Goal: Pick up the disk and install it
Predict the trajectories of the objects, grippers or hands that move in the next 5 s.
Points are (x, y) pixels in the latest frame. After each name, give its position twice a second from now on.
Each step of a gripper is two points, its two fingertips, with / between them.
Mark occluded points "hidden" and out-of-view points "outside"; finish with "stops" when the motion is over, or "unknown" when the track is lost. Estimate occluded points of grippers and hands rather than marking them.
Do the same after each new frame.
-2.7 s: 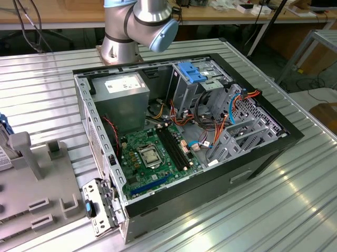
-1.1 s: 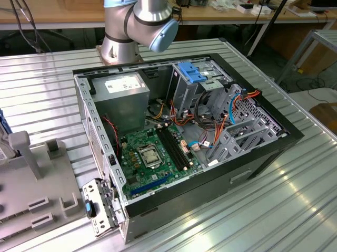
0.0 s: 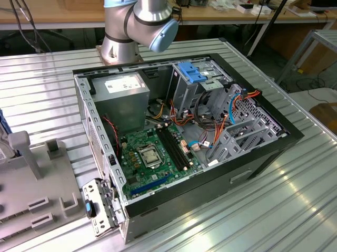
hard disk in blue caddy: (4, 139) (3, 137) (3, 136) (3, 134) (3, 131) (2, 128) (1, 125) (1, 122) hidden hidden hidden

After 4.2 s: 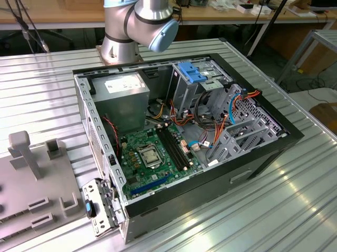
hard disk in blue caddy: hidden hidden hidden hidden hidden (2, 81) (5, 74) (10, 66) (15, 58) (21, 50) (39, 47)

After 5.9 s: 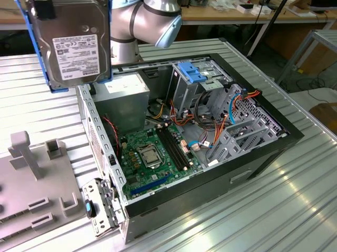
hard disk in blue caddy: (72, 43) (89, 42) (106, 40) (116, 40) (125, 41) (138, 41) (151, 41) (158, 44) (164, 45) (170, 47) (175, 49)
gripper: (41, 8)/(45, 18) (63, 7)/(68, 17) (85, 7)/(91, 16) (97, 8)/(103, 17) (102, 9)/(109, 18) (123, 10)/(130, 18) (133, 12)/(141, 21) (142, 15)/(149, 24) (149, 16)/(157, 25) (153, 18)/(161, 26) (159, 20)/(167, 29)

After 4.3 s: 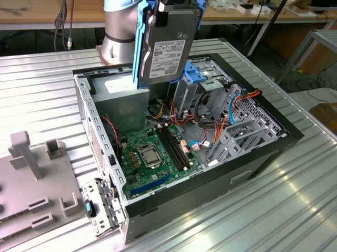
hard disk in blue caddy: (167, 46) (173, 48) (179, 51) (183, 53) (185, 54) (187, 55) (187, 55) (188, 55) (195, 55) (202, 57) (207, 60)
gripper: (152, 17)/(160, 25) (157, 20)/(165, 29) (163, 21)/(172, 30) (169, 23)/(178, 32) (173, 25)/(182, 35) (173, 25)/(182, 35) (173, 25)/(182, 35) (175, 25)/(183, 35) (186, 26)/(195, 34) (191, 28)/(201, 37) (196, 32)/(206, 41)

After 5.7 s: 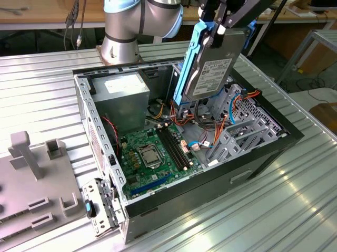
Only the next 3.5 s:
hard disk in blue caddy: (214, 65) (219, 67) (229, 67) (238, 67) (244, 70) (249, 73) (254, 75) (258, 77)
gripper: (204, 37)/(214, 46) (209, 39)/(219, 49) (221, 39)/(231, 48) (232, 38)/(243, 47) (240, 43)/(251, 52) (243, 47)/(254, 57) (252, 48)/(263, 57) (256, 51)/(267, 60)

